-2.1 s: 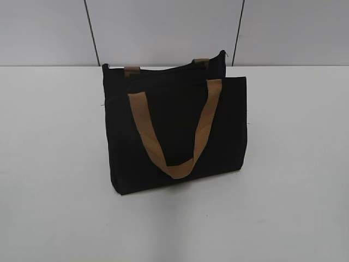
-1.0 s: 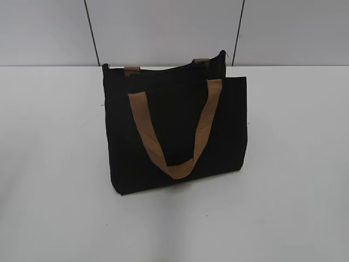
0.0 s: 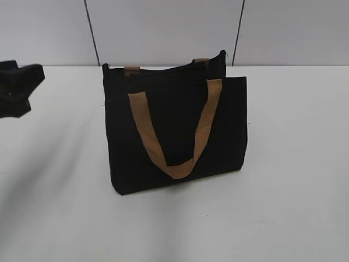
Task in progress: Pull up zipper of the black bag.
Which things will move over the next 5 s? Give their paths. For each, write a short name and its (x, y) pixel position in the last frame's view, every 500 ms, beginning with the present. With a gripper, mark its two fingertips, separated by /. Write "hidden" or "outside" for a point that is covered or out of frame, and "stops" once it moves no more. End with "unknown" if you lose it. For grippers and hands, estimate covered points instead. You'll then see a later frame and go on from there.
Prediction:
robot's left gripper: (18, 64)/(40, 68) (59, 125)/(77, 133) (93, 133)/(108, 143) (106, 125)/(122, 136) (111, 132)/(123, 142) (115, 132)/(119, 134) (101, 102)/(101, 102) (82, 55)/(82, 55) (80, 52)/(80, 52) (86, 46)/(86, 46) (87, 47)/(87, 47)
robot's right gripper: outside outside outside outside outside outside outside outside outside (309, 164)/(325, 138) (194, 104)/(207, 84)

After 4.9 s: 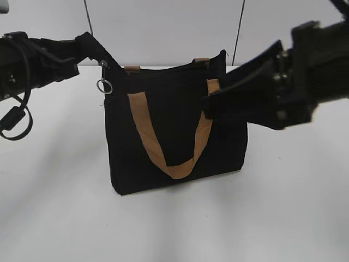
metal zipper pull with ring: (104, 79) (107, 73) (107, 73) (108, 72) (111, 71) (112, 72) (114, 71) (122, 71) (134, 72) (145, 73) (177, 71)
robot's left gripper: (87, 48)/(87, 48) (87, 38)/(88, 38) (88, 38)/(88, 38) (89, 34)/(89, 34) (89, 34)/(90, 34) (90, 33)/(90, 33) (91, 47)/(91, 47) (80, 84)/(80, 84) (70, 104)/(70, 104) (68, 107)/(68, 107) (68, 107)/(68, 107)
robot's right gripper: (213, 110)/(226, 89) (120, 93)/(133, 77) (112, 97)/(124, 83) (103, 88)/(116, 76) (105, 92)/(118, 80) (112, 84)/(118, 79) (116, 80)/(116, 80) (125, 75)/(125, 75) (128, 80)/(128, 80) (144, 77)/(144, 77) (192, 62)/(192, 62)

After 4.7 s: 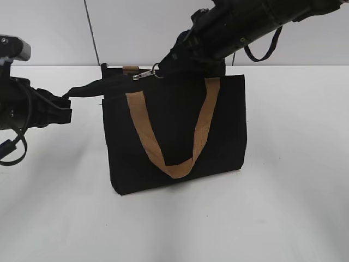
metal zipper pull with ring: (149, 73) (192, 69) (216, 69) (212, 74) stops
robot's left gripper: (68, 107)/(68, 107) (68, 107)/(68, 107) (64, 110)/(67, 110) (19, 127)/(45, 127) outside/(8, 140) outside outside outside outside outside outside
robot's right gripper: (161, 70)/(161, 70) (215, 61)/(215, 61) (225, 69)/(227, 69) (223, 69)/(236, 65) (264, 108)/(278, 100) (341, 155)/outside outside outside outside outside outside

